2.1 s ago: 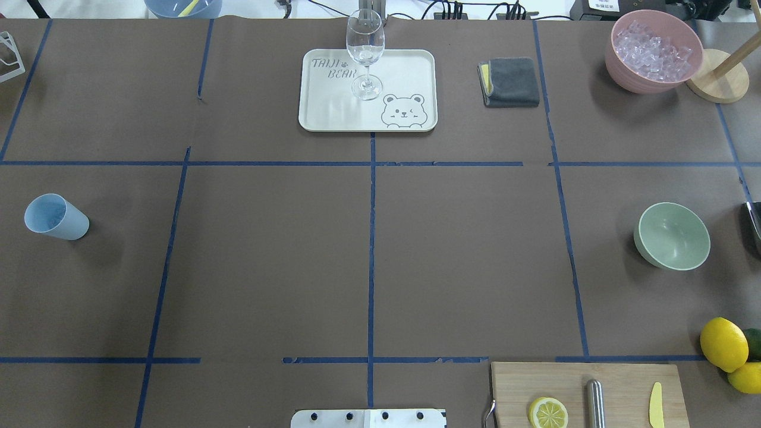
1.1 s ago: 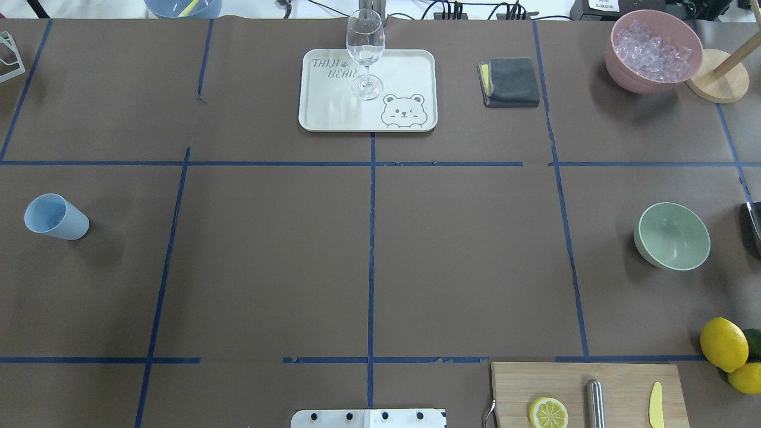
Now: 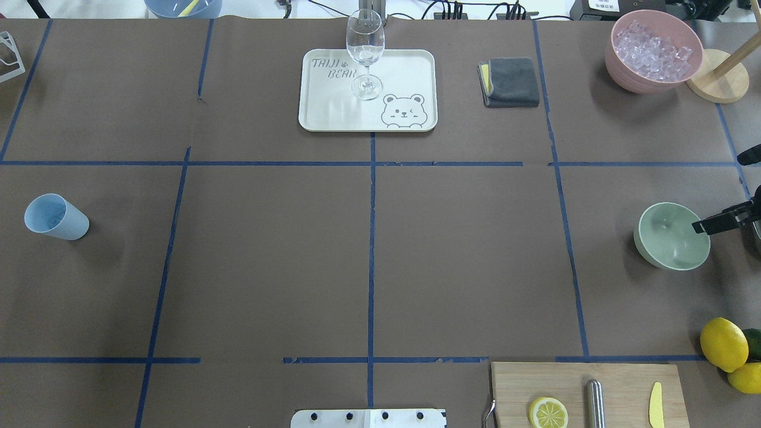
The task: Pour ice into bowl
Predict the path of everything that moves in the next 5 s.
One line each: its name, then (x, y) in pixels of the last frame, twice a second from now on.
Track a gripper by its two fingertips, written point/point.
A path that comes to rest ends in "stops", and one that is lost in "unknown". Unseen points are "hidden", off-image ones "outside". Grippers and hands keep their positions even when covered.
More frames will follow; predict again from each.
green bowl: (672, 237) (672, 237) (670, 244) (653, 236) (562, 192) (416, 187) (309, 208) (263, 226) (262, 231) stops
robot's right gripper: (695, 228)/(730, 212) (682, 242)/(714, 226) (682, 240)/(692, 234) (668, 222)/(669, 221) (590, 183)/(592, 182) (449, 188)/(451, 188) (338, 216)/(341, 216) (296, 232)/(298, 233) (290, 238)/(303, 240) (292, 182)/(338, 187) (423, 128)/(468, 125)

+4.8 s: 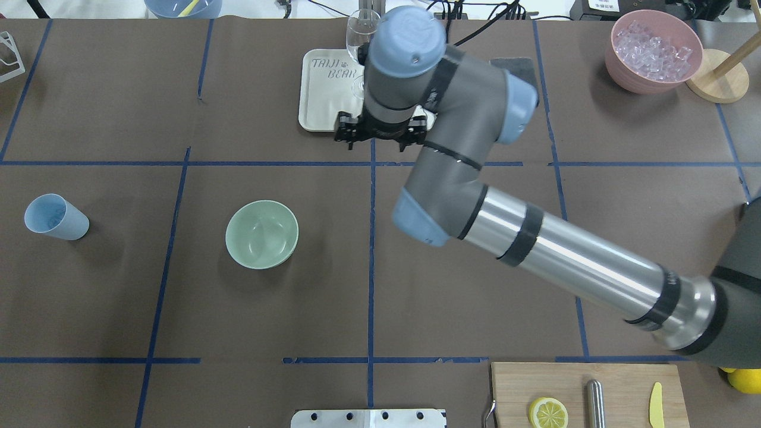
robot's left gripper: outside outside outside outside outside/(30, 179) (1, 220)/(46, 227) (22, 243)/(66, 246) (35, 237)/(78, 239) (48, 232)/(88, 235) (47, 226)/(86, 231) (42, 221)/(81, 226)
robot's right gripper: (355, 145)/(401, 147) (518, 100)/(561, 93) (676, 88)/(715, 72) (744, 103)/outside outside outside outside stops

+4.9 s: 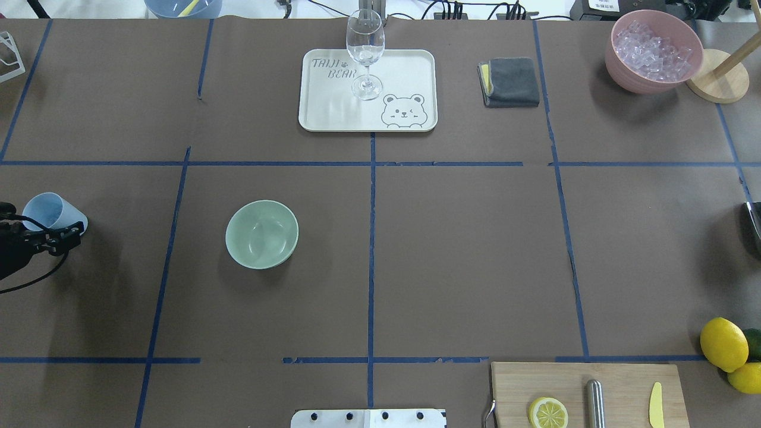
light blue cup: (55, 215) (58, 208) (67, 192) (79, 171) (91, 149) (119, 141) (156, 141) (192, 156) (226, 170) (222, 169) (215, 168)
small batch of clear ice cubes: hidden hidden hidden hidden (100, 146) (122, 145) (156, 143) hidden hidden hidden hidden
robot's left gripper: (42, 221)/(81, 226) (56, 216)/(92, 221) (59, 204)/(88, 207) (59, 181)/(90, 190) (85, 143)/(116, 162) (109, 124)/(140, 146) (147, 128)/(176, 153) (197, 142)/(218, 168) (209, 145)/(222, 172) (208, 142)/(214, 168) (206, 141)/(203, 164)

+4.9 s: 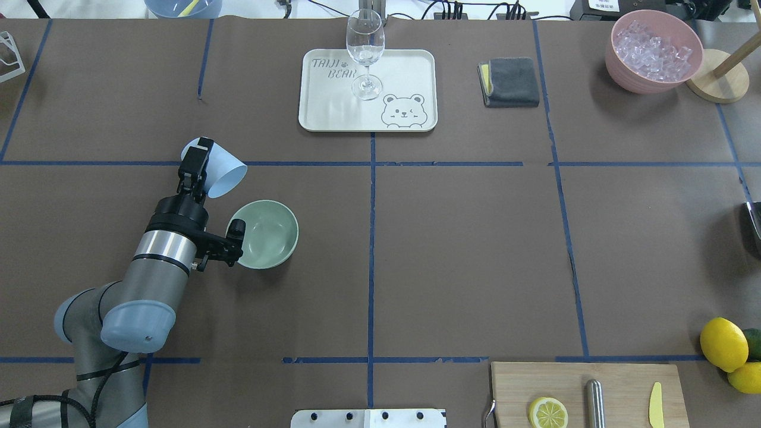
light blue cup: (215, 168) (214, 172) (216, 177) (217, 177) (220, 176) (221, 175) (216, 171) (183, 164) (83, 159) (41, 173) (37, 190)
small batch of clear ice cubes: hidden (265, 227) (268, 240) stops
robot's left gripper: (207, 142)/(205, 165) (209, 147)/(203, 168) (211, 151)/(205, 172) (211, 151)/(205, 172) (210, 146)/(209, 168) (206, 149)/(223, 174) (205, 152)/(239, 174) (186, 158)/(218, 172) (83, 160)/(116, 171) (42, 181)/(74, 183) (37, 199)/(68, 195)

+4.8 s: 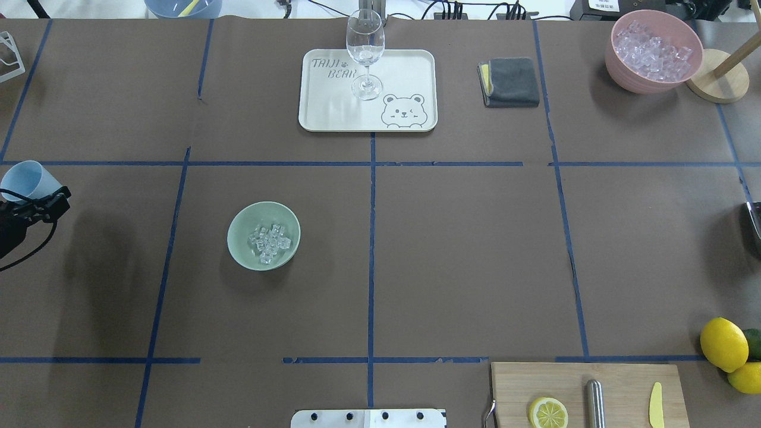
light blue cup: (32, 185) (43, 195) (48, 204) (53, 213) (57, 220) stops
robot's left gripper: (36, 194)/(66, 191) (45, 204)/(75, 200) (53, 215)/(84, 213) (51, 223)/(90, 221) (39, 215)/(82, 212) (11, 195)/(59, 197) outside/(22, 172) outside outside outside outside
robot's right gripper: outside outside outside outside outside outside outside outside outside (753, 139)/outside (585, 135)/(630, 128)

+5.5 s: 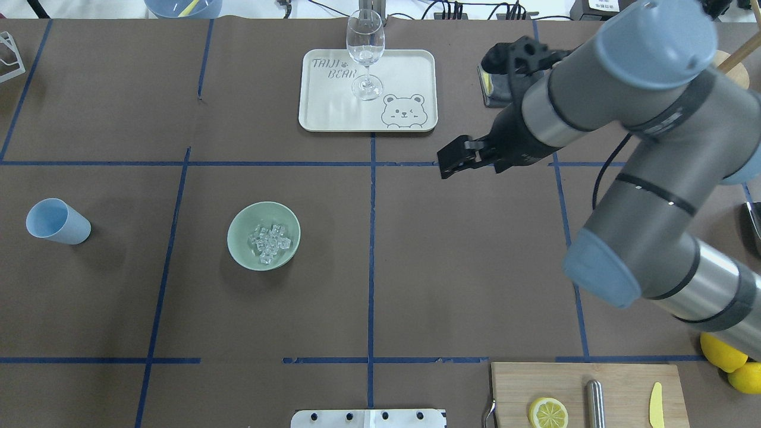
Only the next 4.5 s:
green bowl: (264, 235) (264, 235) (264, 235) (264, 235) (263, 235) (257, 225) (270, 186) (394, 139) (562, 156) (649, 199)
small batch of clear ice cubes: (270, 243) (270, 243) (270, 243) (270, 243) (270, 243) (264, 233) (275, 195) (392, 149) (555, 165) (638, 207)
robot's right gripper: (439, 172)/(489, 168) (314, 181)/(366, 181) (274, 208)/(322, 207) (276, 223)/(319, 221) (283, 230)/(312, 228) (293, 229)/(295, 229) (296, 186)/(298, 186) (430, 131)/(432, 131) (600, 145)/(601, 145) (672, 192)/(674, 191)

